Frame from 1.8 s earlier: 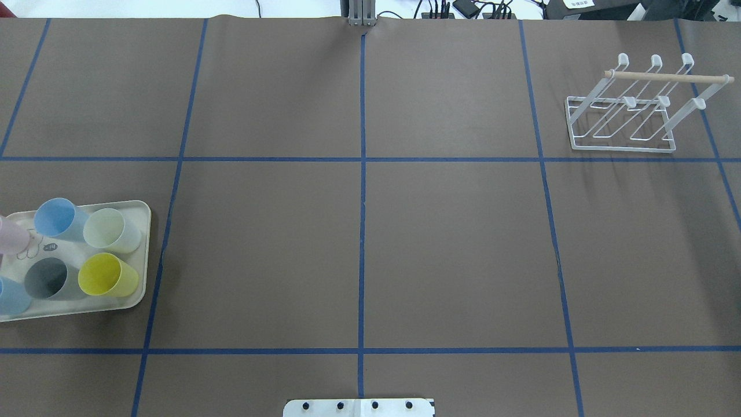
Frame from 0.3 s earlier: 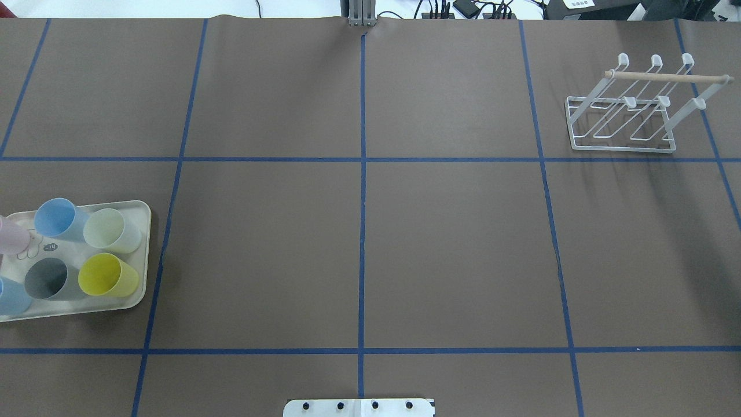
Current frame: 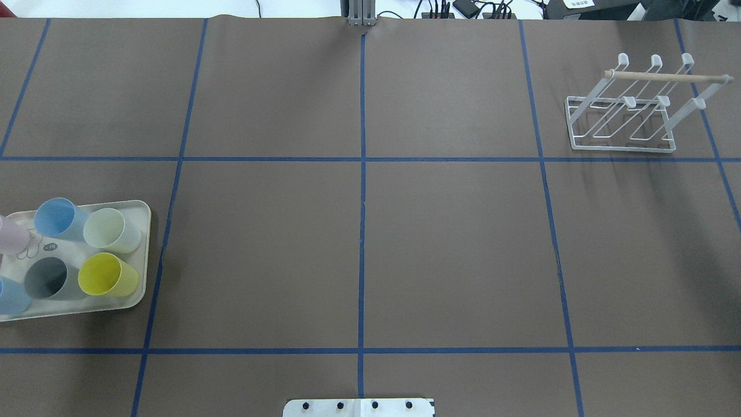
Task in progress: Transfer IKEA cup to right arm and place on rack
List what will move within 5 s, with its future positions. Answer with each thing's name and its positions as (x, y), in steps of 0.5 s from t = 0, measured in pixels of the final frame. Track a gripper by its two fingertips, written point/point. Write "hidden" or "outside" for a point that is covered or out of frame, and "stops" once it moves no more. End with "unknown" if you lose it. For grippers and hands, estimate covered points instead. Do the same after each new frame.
pink plastic cup: (9, 236) (9, 236) (9, 236) (9, 236) (9, 236) (12, 236) (3, 211) hidden (13, 43) (67, 39) (174, 31)
robot's left gripper: outside outside outside outside outside outside outside outside outside (46, 52)/(47, 52) (164, 50)/(164, 49)
robot's right gripper: outside outside outside outside outside outside outside (720, 81)/outside (646, 40)/(691, 41) (523, 43)/(566, 55) (441, 46)/(476, 74)

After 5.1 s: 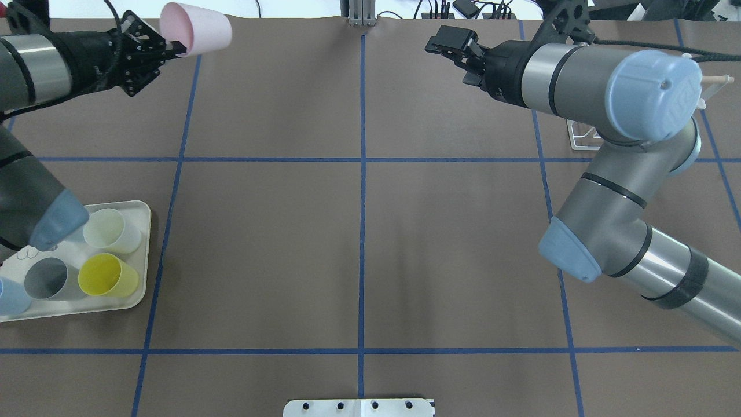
pink plastic cup: (196, 29) (269, 37) (297, 26) (319, 48) (341, 47) (348, 47) (354, 51) (360, 55) (364, 59) (373, 51) (425, 11)
robot's left gripper: (187, 50)/(187, 49) (262, 63)/(262, 61) (293, 58)/(293, 56) (315, 80)/(315, 79) (336, 79)/(336, 77) (343, 77)/(342, 76) (349, 76)/(348, 75) (356, 84)/(356, 83) (360, 88)/(359, 85) (360, 99)/(349, 68) (350, 99)/(330, 46)
robot's right gripper: (431, 46)/(465, 75) (413, 30)/(434, 71) (376, 14)/(394, 63) (368, 6)/(384, 59) (369, 3)/(379, 59) (366, 11)/(376, 66) (365, 11)/(376, 66) (365, 12)/(376, 67) (364, 19)/(374, 67) (372, 16)/(380, 54) outside/(428, 3)

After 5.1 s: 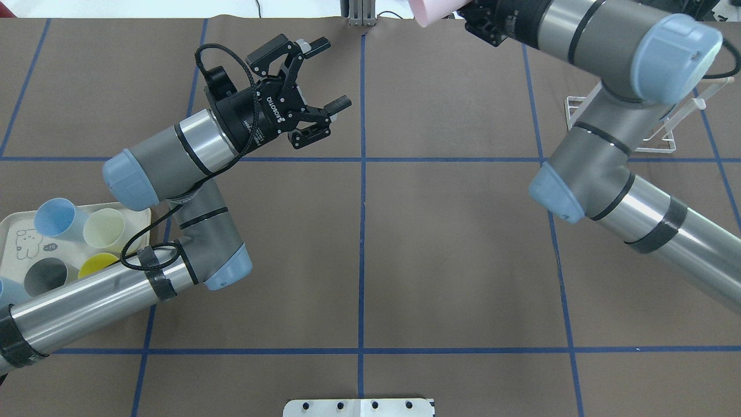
pink plastic cup: (435, 2) (585, 9) (695, 43) (732, 78) (727, 95) (725, 98) (720, 94) (718, 93) (717, 94) (710, 98) (697, 105)
robot's left gripper: (349, 96)/(330, 44) (345, 87)/(339, 39) (348, 83)/(351, 35) (348, 88)/(352, 41) (347, 90)/(351, 44) (346, 92)/(351, 45) (346, 94)/(351, 47) (346, 94)/(351, 48) (348, 97)/(353, 52) stops
robot's right gripper: outside outside (702, 14)/(733, 22) (733, 51)/outside (719, 74)/outside (718, 80)/outside (709, 76)/outside (704, 74)/(740, 72) (704, 76)/(740, 74) (700, 81)/outside (695, 78)/outside

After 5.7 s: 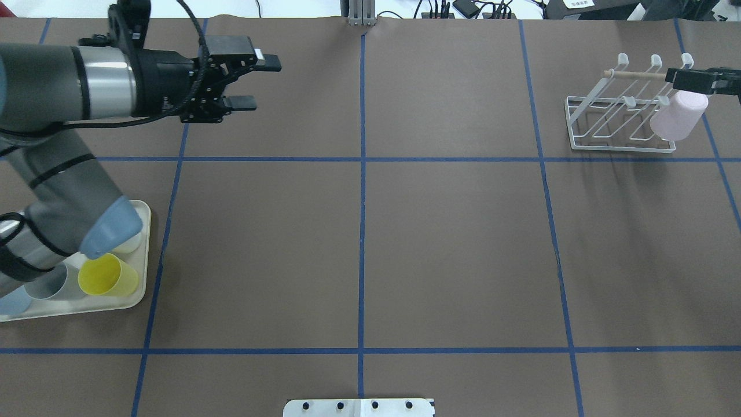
light blue plastic cup: hidden hidden (61, 220) (61, 220) (61, 220) (61, 220) (61, 220) (60, 221) (50, 220) (25, 155) (79, 84)
robot's left gripper: (252, 101)/(274, 67) (123, 119)/(157, 105) (43, 155)/(86, 160) (13, 185)/(55, 198) (13, 194)/(52, 207) (17, 195)/(54, 207) (26, 201)/(62, 214) (40, 210)/(63, 219) (35, 217)/(36, 217) outside (50, 84)/(51, 84)
robot's right gripper: (669, 74)/(716, 74) (614, 54)/(652, 70) (528, 56)/(561, 82) (485, 67)/(518, 94) (478, 71)/(511, 98) (478, 70)/(511, 98) (478, 71)/(511, 98) (478, 71)/(511, 98) stops

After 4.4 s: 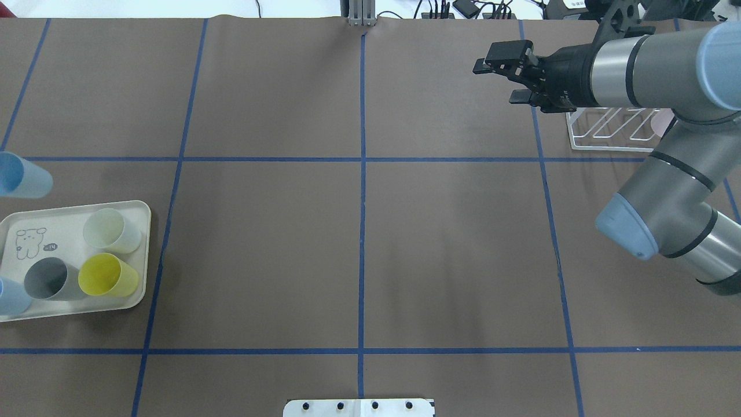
light blue plastic cup: (19, 176) (59, 91) (150, 58) (264, 52) (301, 45) (331, 35) (356, 37) (374, 41) (387, 46) (398, 50) (406, 54)
robot's left gripper: outside (31, 92)/(32, 92) (142, 74)/(143, 73) (259, 76)/(259, 75) (296, 68)/(296, 66) (332, 65)/(331, 63) (356, 67)/(356, 66) (373, 71)/(372, 69) (388, 80)/(388, 79) (401, 84)/(401, 83) (404, 84)/(404, 83)
robot's right gripper: (477, 69)/(510, 97) (475, 67)/(508, 95) (470, 54)/(502, 85) (449, 23)/(476, 64) (432, 5)/(443, 56) (425, 3)/(429, 55) (418, 4)/(421, 57) (414, 9)/(417, 62) stops

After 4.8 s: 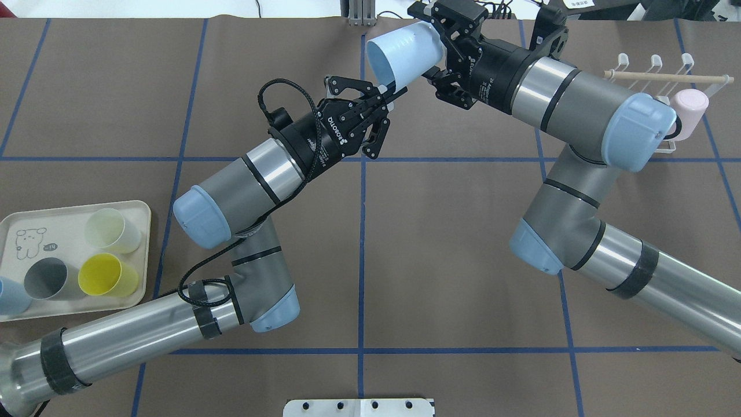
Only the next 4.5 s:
light blue plastic cup: (405, 53) (407, 54) (408, 54) (409, 54) (426, 37) (485, 28) (586, 36) (664, 59) (687, 73) (687, 82)
robot's left gripper: (403, 85)/(403, 83) (406, 85)/(405, 83) (406, 86)/(405, 85) (406, 93)/(401, 82) (404, 116)/(384, 64) (397, 109)/(384, 59) (379, 91)/(388, 40) (349, 104)/(366, 56) (346, 109)/(363, 61) (345, 110)/(362, 63)
robot's right gripper: (412, 10)/(416, 63) (409, 14)/(413, 66) (405, 14)/(410, 65) (406, 18)/(410, 55) outside/(427, 37) outside/(488, 16) (576, 5)/(598, 19) (658, 41)/(690, 41) (673, 55)/(707, 53) (667, 65)/(699, 62)

